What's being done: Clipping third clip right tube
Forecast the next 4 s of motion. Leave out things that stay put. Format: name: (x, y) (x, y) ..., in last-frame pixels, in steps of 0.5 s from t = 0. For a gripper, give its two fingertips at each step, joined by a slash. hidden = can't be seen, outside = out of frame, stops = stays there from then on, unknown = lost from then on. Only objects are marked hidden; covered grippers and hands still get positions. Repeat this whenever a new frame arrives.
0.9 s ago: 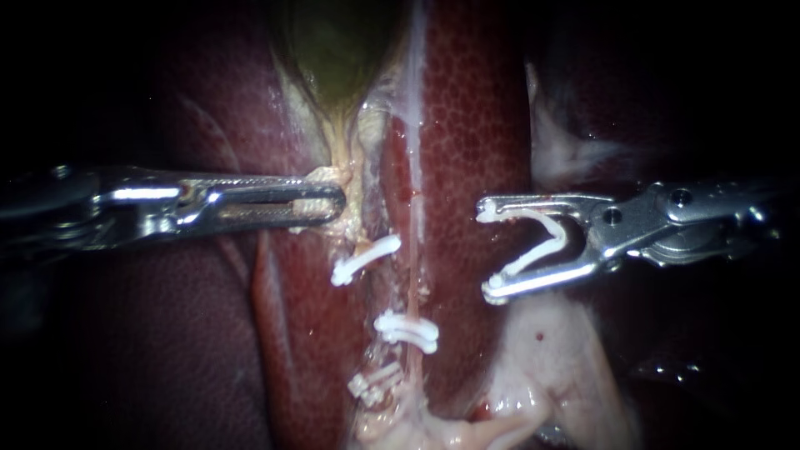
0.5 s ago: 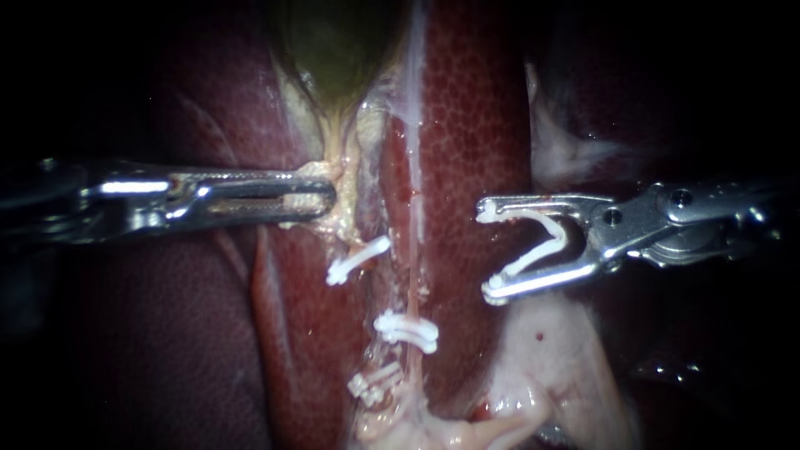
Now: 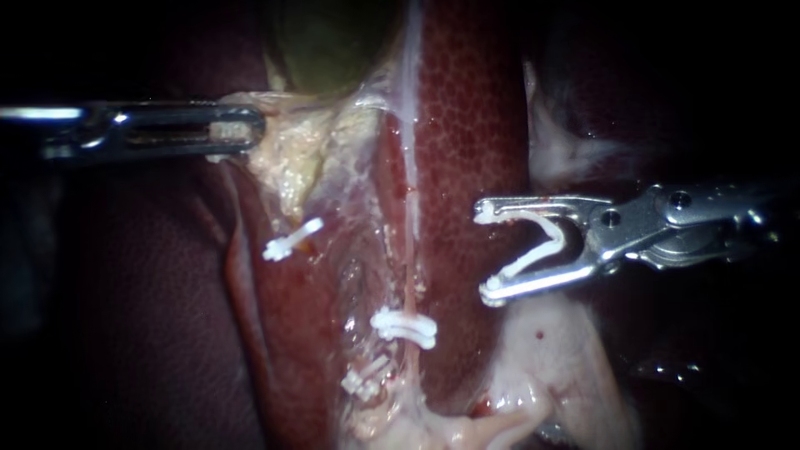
white surgical clip: (522, 244) (520, 244) (471, 274) (431, 293) (404, 301) (395, 299) (394, 289) (397, 281) (400, 275)
right gripper: (476, 205)/(482, 299) (472, 205)/(479, 299) (434, 242)/(428, 318) (400, 264)/(391, 331) (372, 276)/(368, 334) (365, 280)/(356, 324) (360, 280)/(356, 304) (362, 274)/(360, 291) (364, 269)/(364, 281)

